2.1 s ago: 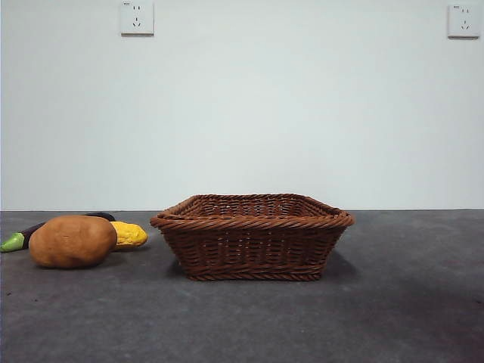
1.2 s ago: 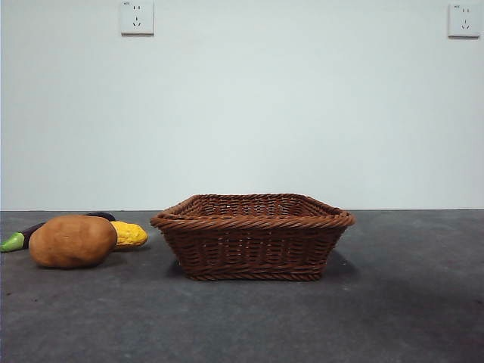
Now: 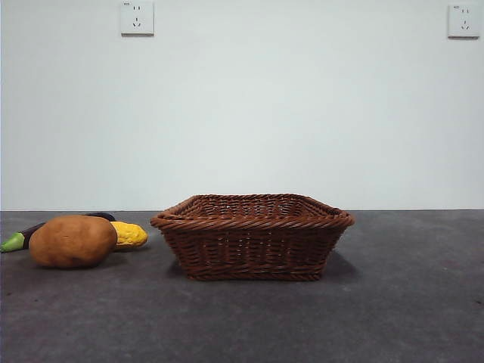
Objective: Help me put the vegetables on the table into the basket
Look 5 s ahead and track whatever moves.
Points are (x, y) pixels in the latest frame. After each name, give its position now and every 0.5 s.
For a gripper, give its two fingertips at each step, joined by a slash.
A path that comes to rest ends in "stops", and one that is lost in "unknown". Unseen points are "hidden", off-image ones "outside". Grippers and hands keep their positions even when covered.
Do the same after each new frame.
brown wicker basket: (252, 236) (252, 236) (252, 236) (252, 236) (252, 236) (252, 236) (252, 236) (268, 237) (324, 120) (354, 59) (352, 56)
left gripper: outside outside outside outside outside outside outside (11, 10)/(0, 34) (36, 41)/(0, 67) (99, 85)/(55, 110) (133, 217)/(127, 212)
right gripper: outside outside outside outside (299, 124)/(355, 154) (290, 185)/(346, 208) (290, 211)/(333, 222) (302, 213)/(316, 216) (341, 86)/(350, 85) (380, 11)/(388, 8) (377, 9)/(385, 7)

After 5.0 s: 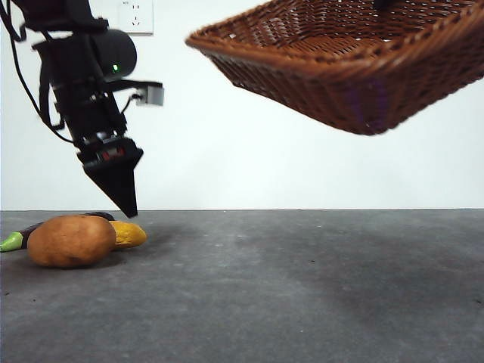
brown wicker basket: (352, 57) (346, 48) (346, 48) (346, 48) (343, 144) (334, 161) (334, 161) (330, 157) (328, 160) (333, 163) (339, 162)
yellow corn cob: (101, 235) (100, 235) (96, 236) (106, 198) (64, 0) (247, 33) (319, 114) (317, 157) (329, 156) (352, 159) (366, 163)
brown potato: (73, 241) (70, 241) (51, 243) (48, 244) stops
left gripper: (133, 216)/(127, 211) (136, 244)/(128, 236) (125, 250)/(121, 242) (145, 210)/(141, 204) outside (325, 12)/(300, 2) (399, 100)/(353, 91) (405, 97)/(321, 128) (141, 87)/(105, 99) (56, 160)/(41, 163) (61, 228)/(48, 227)
right gripper: (377, 9)/(386, 7) (372, 5)/(380, 2) (372, 5)/(380, 2) (371, 4)/(380, 2) (364, 95)/(372, 94) (355, 121)/(363, 119) (354, 121)/(363, 119) (348, 116)/(357, 115) (346, 115)/(354, 114) (352, 115)/(361, 113) (362, 113)/(370, 112)

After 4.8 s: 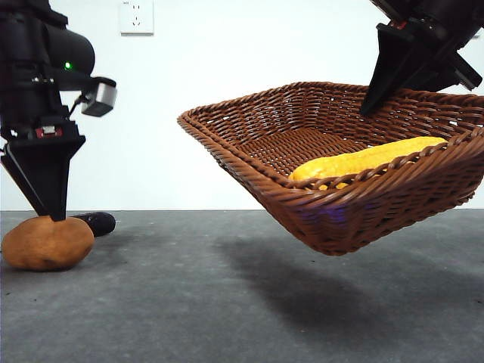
brown wicker basket: (340, 163) (338, 161) (338, 161) (329, 182) (300, 203) (273, 212) (270, 208) (275, 166) (285, 166) (288, 167) (289, 167)
yellow corn cob: (368, 163) (365, 162) (365, 161) (337, 179) (293, 199) (258, 208) (253, 203) (258, 158) (271, 163) (278, 166) (279, 166)
brown potato: (48, 244) (46, 244) (47, 217) (121, 83) (204, 91) (239, 173) (204, 179) (215, 141) (229, 144) (234, 147) (235, 147)
left gripper: (59, 220)/(47, 221) (64, 238)/(50, 235) (70, 214)/(55, 211) outside outside (288, 155)/(240, 155) (278, 77)/(226, 110) (109, 100)/(60, 101) (100, 183)/(59, 178) (94, 223)/(61, 219) (82, 233)/(63, 227)
right gripper: (363, 114)/(371, 113) (360, 112)/(369, 111) (361, 113)/(369, 111) (346, 132)/(355, 130) (318, 145)/(326, 143) (294, 149)/(303, 147) (291, 150)/(299, 149) (298, 125)/(306, 123) (305, 122)/(314, 121) stops

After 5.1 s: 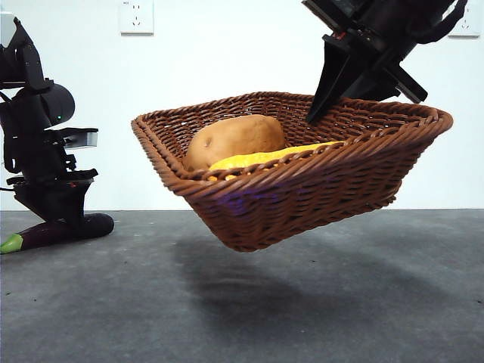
brown wicker basket: (289, 167) (299, 179) (284, 178) (276, 174) (275, 172) (279, 181) (329, 157) (394, 177) (392, 234) (391, 241) (392, 241)
yellow corn cob: (279, 166) (295, 175) (292, 169) (288, 164) (286, 163) (285, 173) (324, 157) (387, 183) (389, 237) (387, 244) (388, 244)
brown potato: (235, 147) (244, 155) (231, 143) (224, 134) (223, 133) (220, 144) (270, 139) (351, 168) (352, 219) (353, 223) (354, 224)
purple eggplant: (57, 232) (78, 127) (150, 76) hidden hidden hidden (299, 135) (368, 160) (366, 217) (366, 225) (368, 225)
left gripper: (79, 234)/(64, 228) (94, 129)/(84, 123) (164, 83)/(166, 74) (212, 115)/(219, 105) (227, 106)/(231, 87) outside outside outside outside outside outside
right gripper: (309, 123)/(317, 122) (316, 131)/(324, 130) (307, 132)/(315, 131) (302, 128)/(310, 127) (301, 127)/(309, 126) (296, 132)/(304, 130) (343, 120)/(352, 120) (417, 144)/(424, 144) (414, 212)/(422, 212) (417, 220)/(433, 223) (417, 217)/(454, 225)

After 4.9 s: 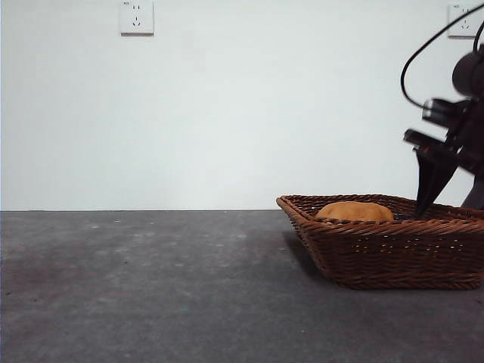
right gripper: (417, 217)/(454, 225) outside outside outside outside outside (480, 69)/(482, 98) (474, 60)/(482, 89) (473, 58)/(482, 87) outside outside

